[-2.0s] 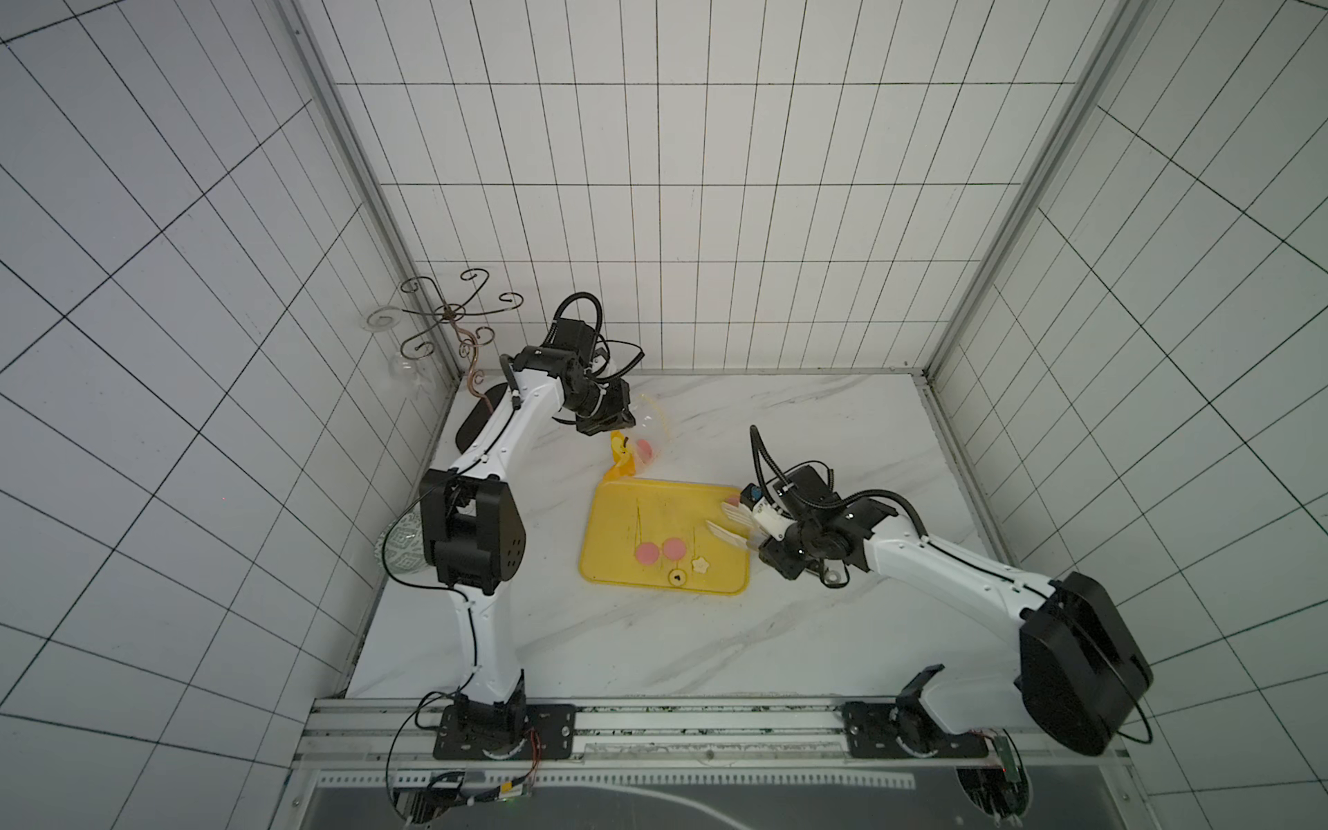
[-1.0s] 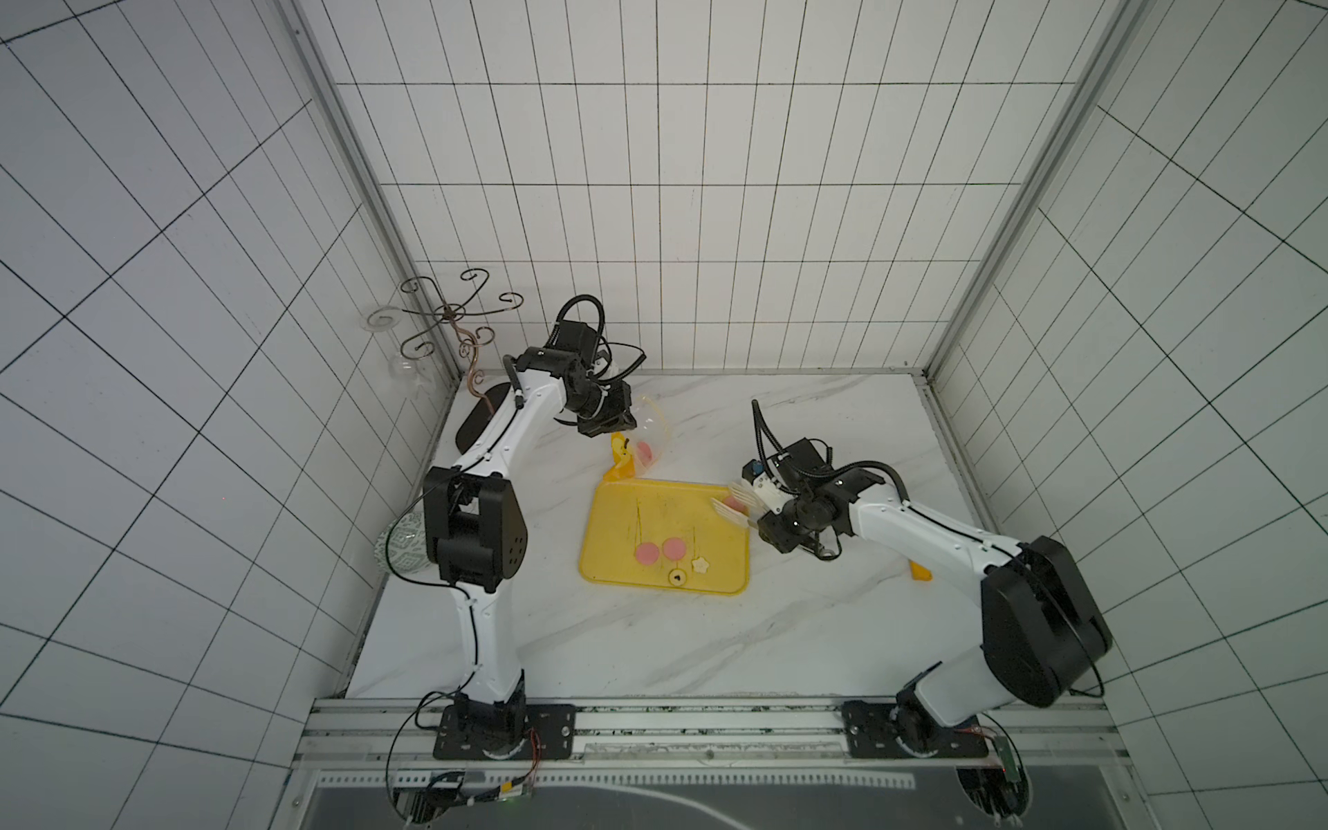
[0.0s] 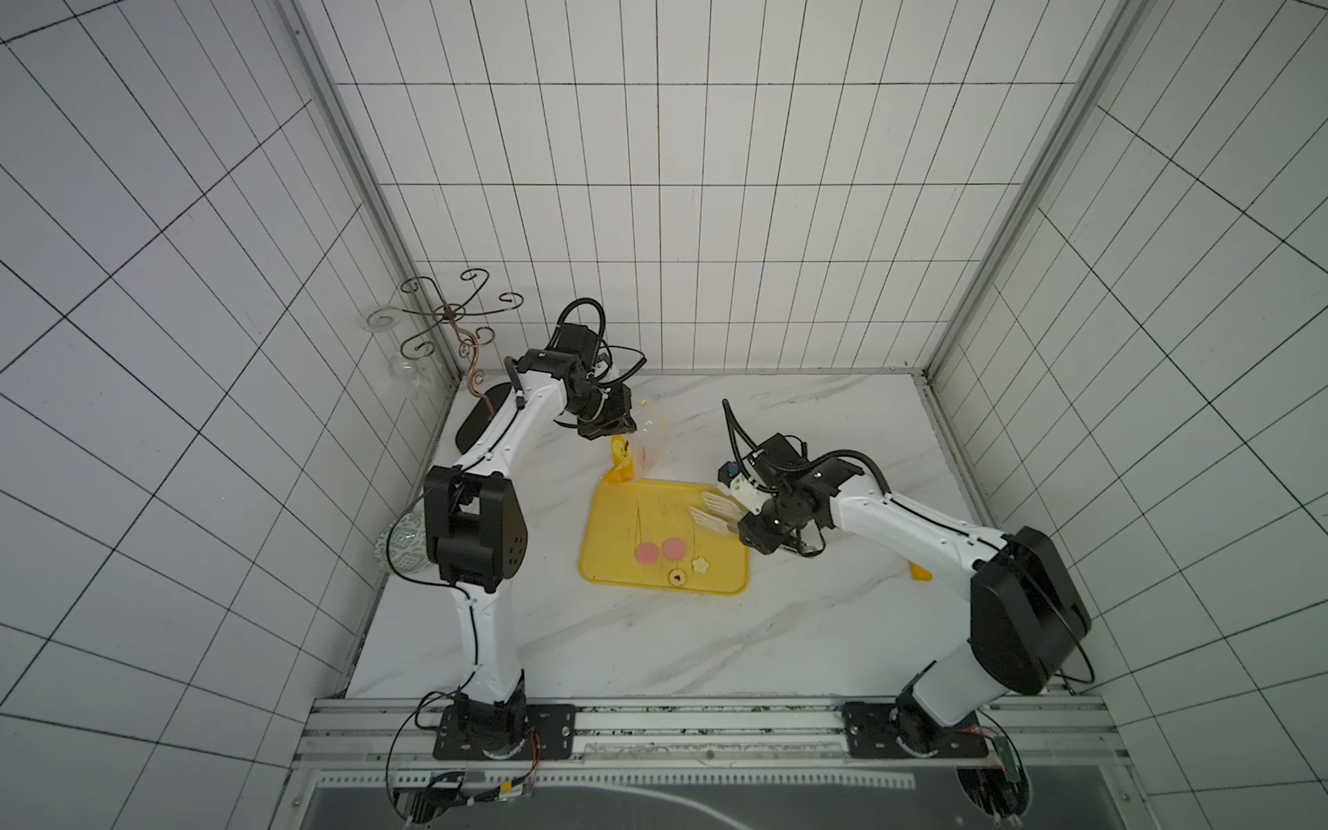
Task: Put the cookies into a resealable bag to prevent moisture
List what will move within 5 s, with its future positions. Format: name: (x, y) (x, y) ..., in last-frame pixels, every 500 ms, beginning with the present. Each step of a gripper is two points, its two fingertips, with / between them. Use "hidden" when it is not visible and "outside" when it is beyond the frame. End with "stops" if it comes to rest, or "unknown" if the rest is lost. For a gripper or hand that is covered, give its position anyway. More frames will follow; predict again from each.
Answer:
metal tongs with cream tips: (749, 525) (757, 521) (755, 529) (755, 529) (756, 525) (757, 519) (728, 458) (702, 436) (697, 432) (724, 521) (722, 547)
round pink cookie: (728, 504) (728, 508) (718, 517) (720, 515) (719, 510) (718, 503) (686, 434) (658, 414) (650, 449) stops
robot's right gripper: (744, 540)/(759, 525) (754, 535)/(773, 516) (756, 547)/(774, 527) (753, 546)/(770, 528) (755, 546)/(769, 530) (753, 533)/(767, 519) (737, 478)/(752, 463) (700, 453)/(714, 439) (694, 454)/(712, 436) (730, 541)/(744, 515) (719, 566)/(732, 541)

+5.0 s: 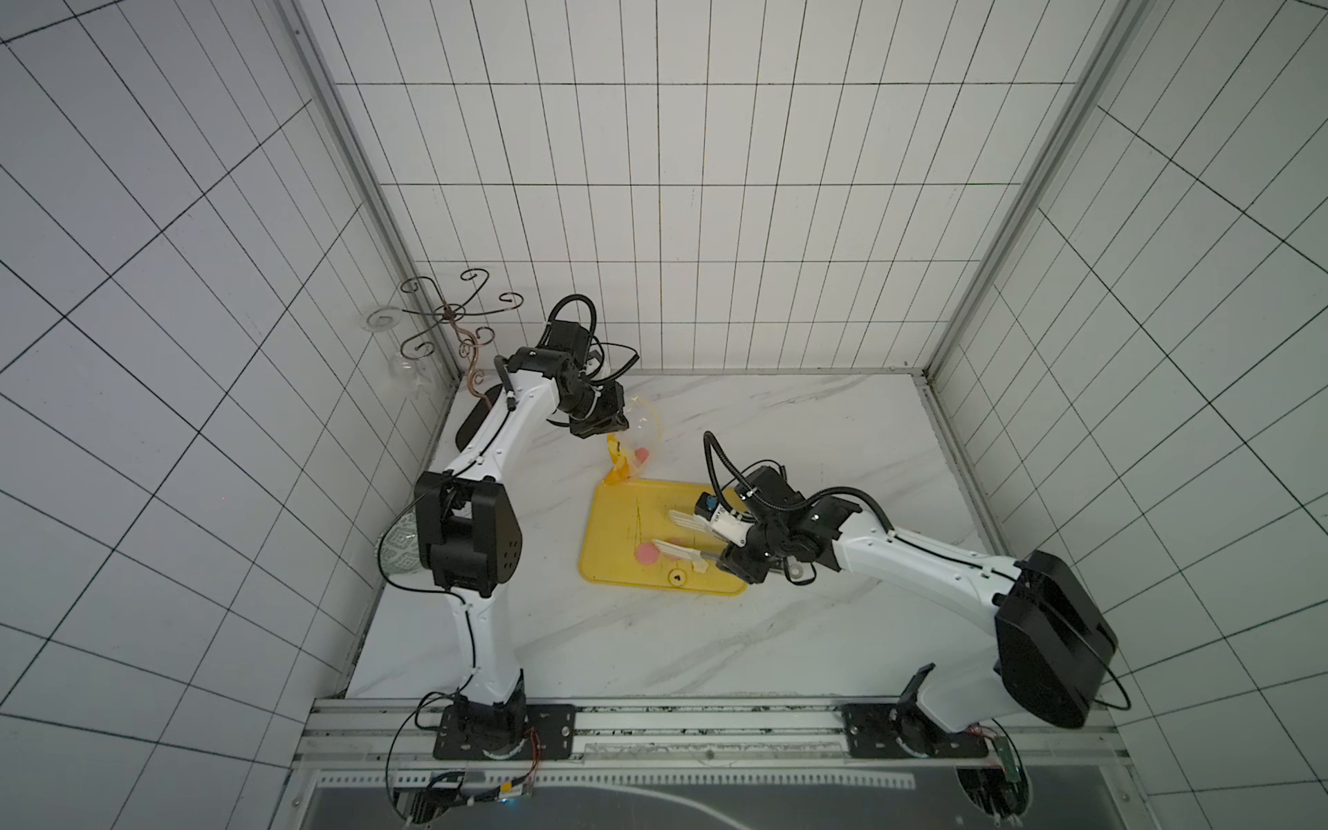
metal tongs with cream tips: (722, 548) (720, 552) (722, 555) (726, 561) (730, 566) (733, 528) (714, 452) (699, 462) (701, 498) (703, 544) (699, 551)
round pink cookie: (672, 548) (674, 544) (675, 544) (676, 545) (676, 546) (679, 500) (662, 423) (650, 449) (641, 456) stops
robot's right gripper: (719, 566)/(732, 541) (718, 569)/(730, 545) (720, 572)/(730, 550) (731, 584)/(741, 563) (733, 583)/(741, 564) (739, 558)/(750, 540) (718, 475)/(731, 459) (702, 482)/(717, 462) (730, 504)/(746, 479) (703, 563)/(714, 537) (697, 571)/(707, 545)

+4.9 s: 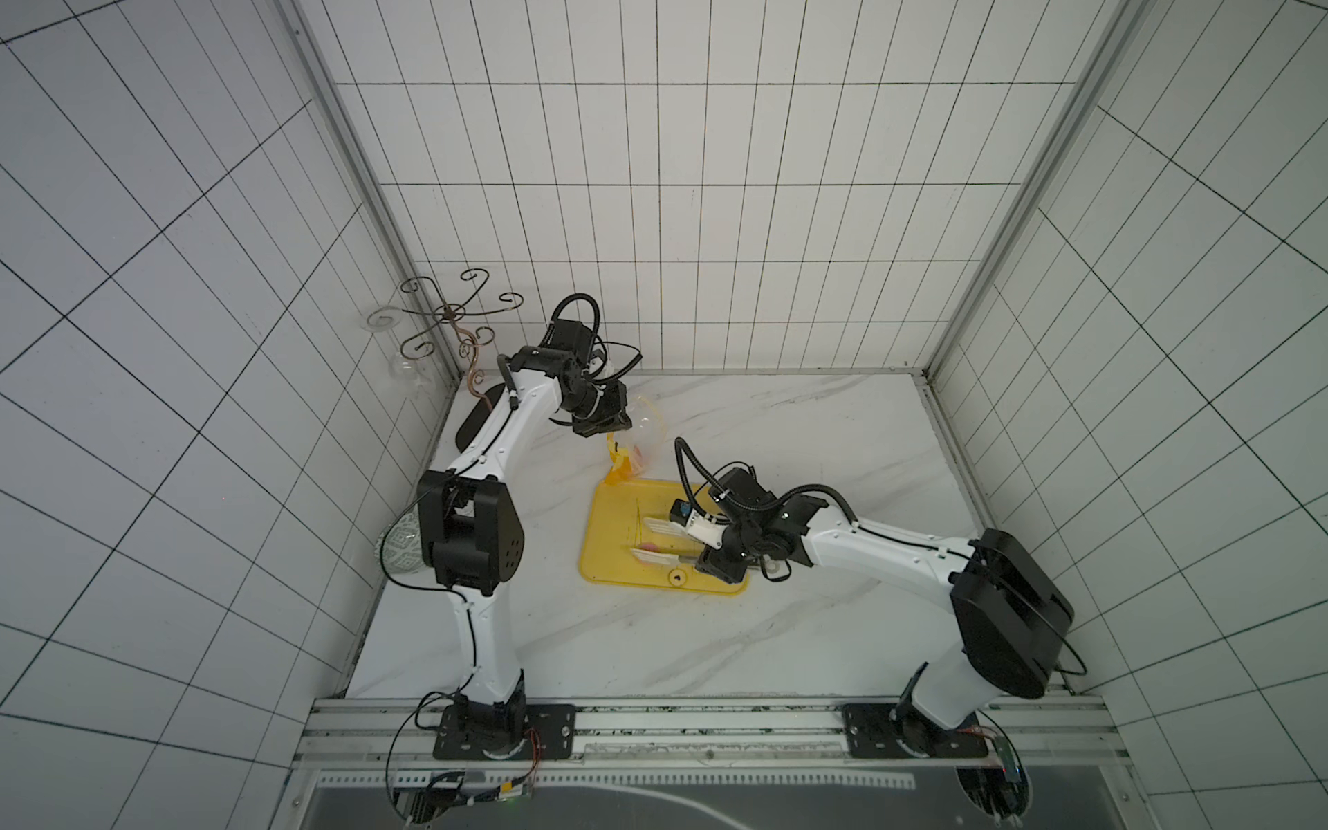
metal tongs with cream tips: (699, 550) (697, 556) (701, 565) (706, 551) (716, 508) (709, 459) (695, 445) (733, 483) (749, 569) stops
round pink cookie: (645, 552) (647, 546) (649, 548) (653, 535) (665, 489) (663, 437) (645, 446) (639, 454) stops
robot's right gripper: (698, 569)/(708, 543) (698, 573)/(707, 549) (703, 581)/(710, 559) (706, 576)/(713, 555) (732, 539)/(743, 520) (704, 462)/(718, 443) (697, 472)/(714, 450) (734, 509)/(750, 483) (753, 588)/(763, 561) stops

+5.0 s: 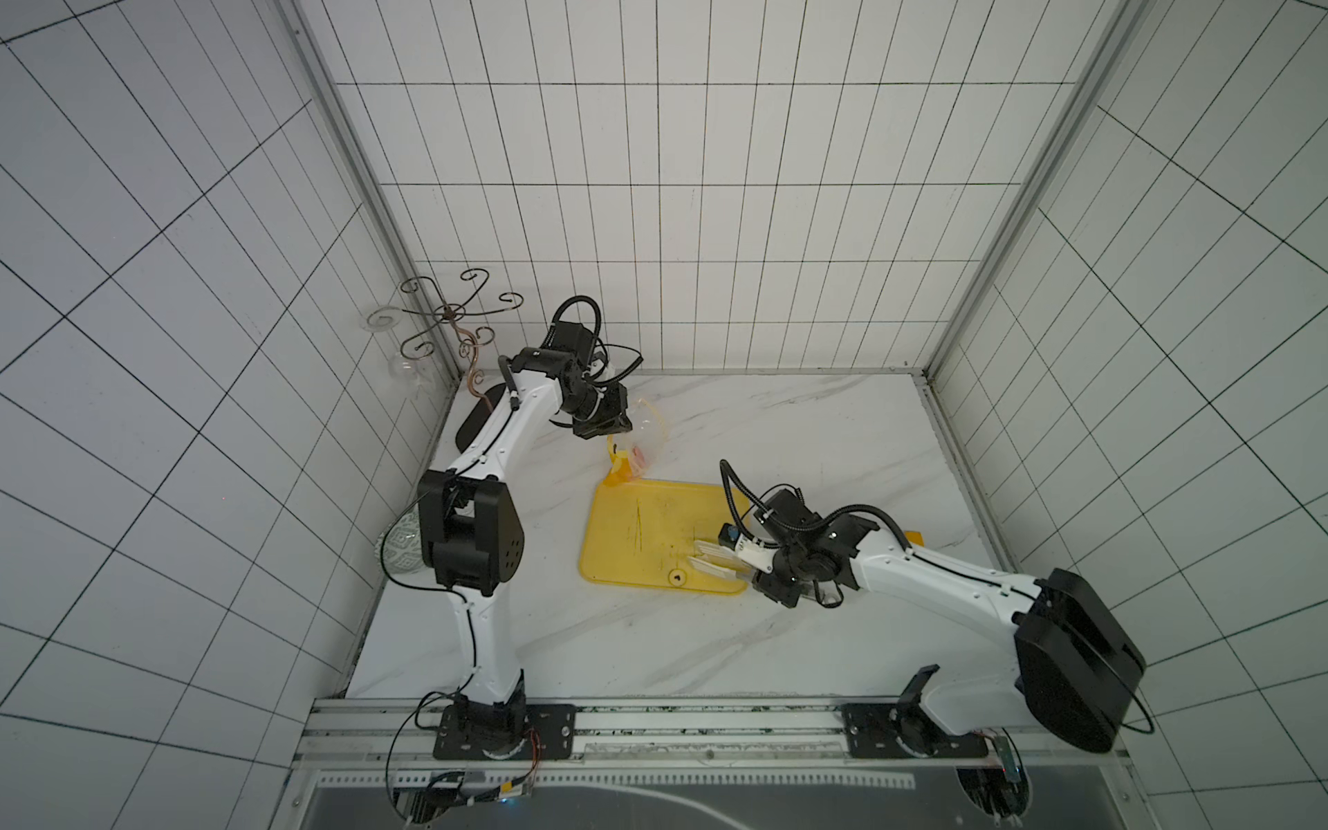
metal tongs with cream tips: (751, 571) (754, 560) (736, 470) (701, 452) (709, 465) (739, 537) (742, 568) (738, 577) stops
pale star-shaped cookie: (701, 556) (700, 543) (685, 441) (653, 436) (645, 458) stops
robot's right gripper: (757, 589)/(764, 570) (761, 578)/(769, 560) (738, 480)/(750, 463) (705, 471)/(716, 454) (715, 455)/(731, 433) (751, 563)/(760, 537) (750, 582)/(756, 556) (747, 592)/(752, 564) (745, 598)/(749, 572) stops

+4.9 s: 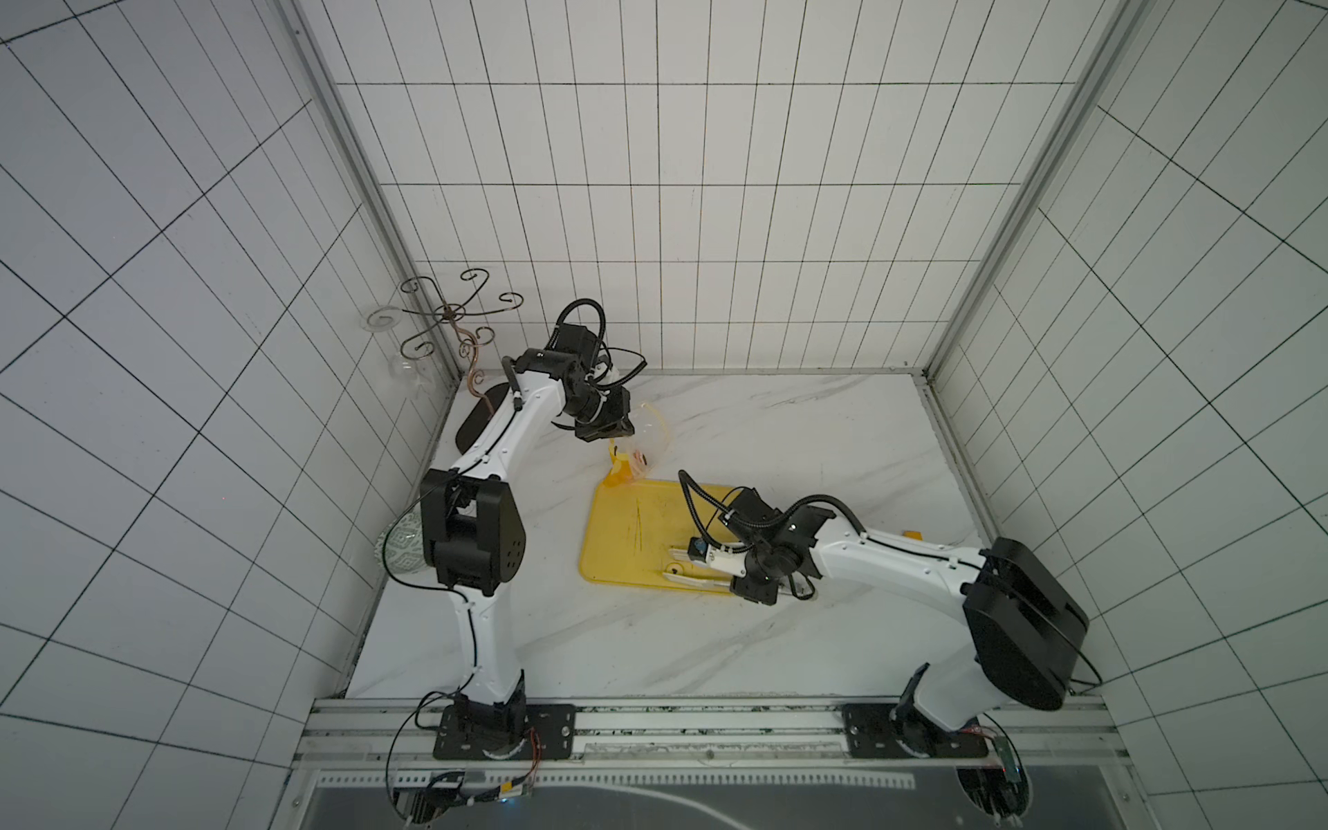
metal tongs with cream tips: (728, 575) (728, 573) (731, 517) (716, 474) (696, 454) (720, 491) (723, 530) (717, 536) stops
round cookie with dark heart centre: (674, 569) (676, 565) (680, 498) (668, 452) (649, 451) (649, 458) (656, 453) stops
robot's left gripper: (632, 432)/(633, 432) (631, 433)/(633, 433) (631, 433)/(632, 433) (632, 433)/(633, 433) (633, 434)/(635, 433) (634, 427)/(635, 427) (640, 419)/(641, 418) (641, 419)/(642, 419) (643, 421)/(644, 420) (651, 421)/(652, 421) (656, 419)/(658, 419)
robot's right gripper: (738, 594)/(742, 570) (738, 589)/(741, 571) (745, 555)/(751, 538) (712, 461)/(721, 446) (701, 476)/(712, 455) (741, 500)/(753, 478) (717, 553)/(728, 527) (712, 557)/(727, 518) (717, 529)/(737, 488) (696, 480)/(706, 437) (685, 456)/(686, 436)

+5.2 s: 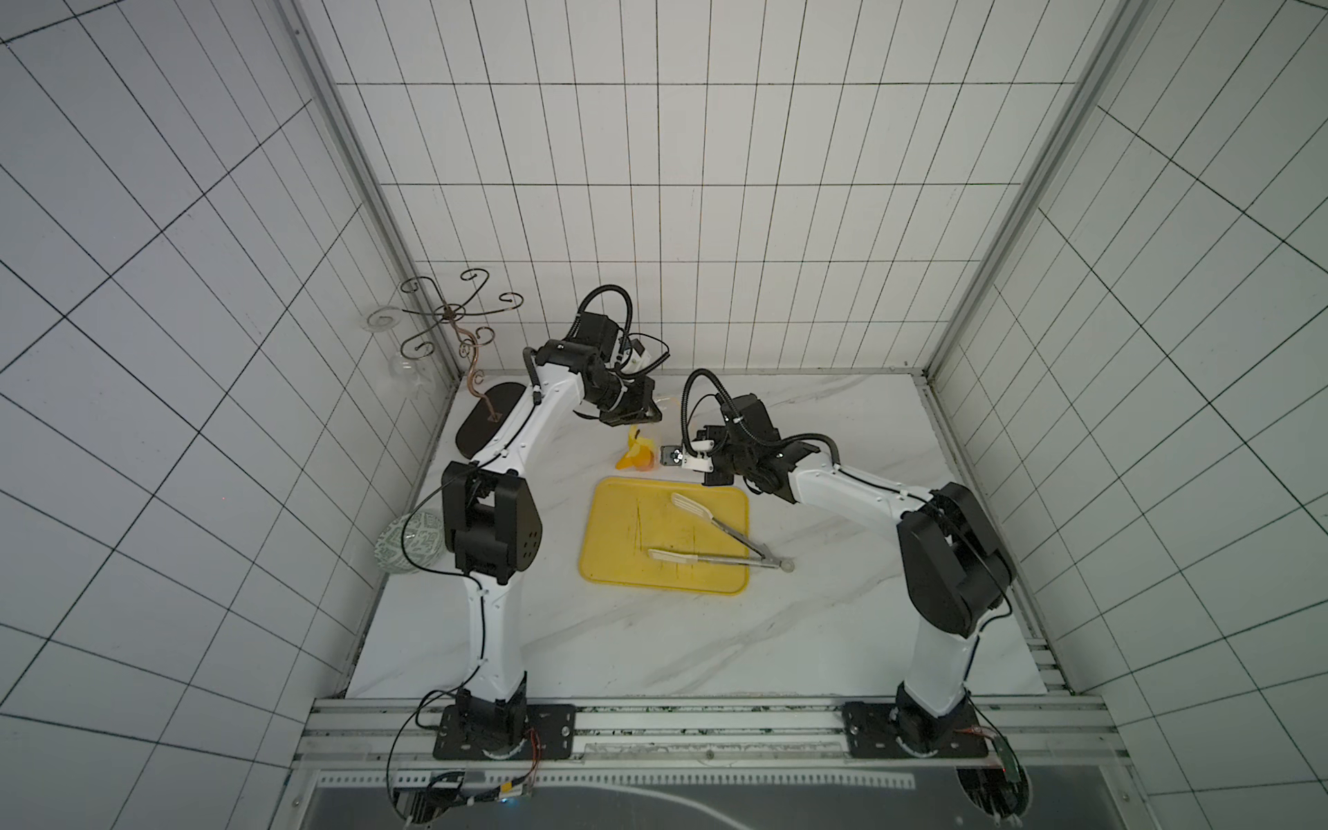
clear resealable bag: (654, 438) (678, 450) (689, 456) (680, 459) (670, 461) (670, 454) (674, 448) (667, 457) stops
round pink cookie: (645, 456) (674, 479) (681, 483) (671, 487) (662, 490) (660, 479) (654, 475) stops
round pink cookie: (647, 456) (674, 477) (681, 481) (671, 485) (662, 488) (660, 479) (654, 475) stops
round pink cookie: (650, 456) (676, 477) (683, 481) (673, 485) (664, 488) (662, 479) (658, 475) stops
pale star-shaped cookie: (656, 454) (681, 469) (689, 473) (681, 476) (672, 479) (672, 471) stops
round cookie with dark heart centre: (664, 454) (689, 467) (699, 469) (691, 473) (683, 477) stops
robot's left gripper: (661, 418)/(662, 418) (698, 411)/(704, 410) (649, 379)/(675, 373) (632, 432)/(658, 449) (660, 425)/(674, 438) (673, 426)/(674, 427) (664, 420)/(665, 421) (662, 424)/(663, 425) stops
robot's right gripper: (684, 455)/(684, 448) (686, 436)/(687, 435) (696, 442)/(697, 440) (681, 432)/(681, 431) (684, 437)/(684, 436) (687, 436)/(690, 431) (701, 416)/(712, 387) (680, 451)/(684, 422) (676, 432)/(681, 397) (673, 442)/(675, 417) (671, 442)/(671, 437)

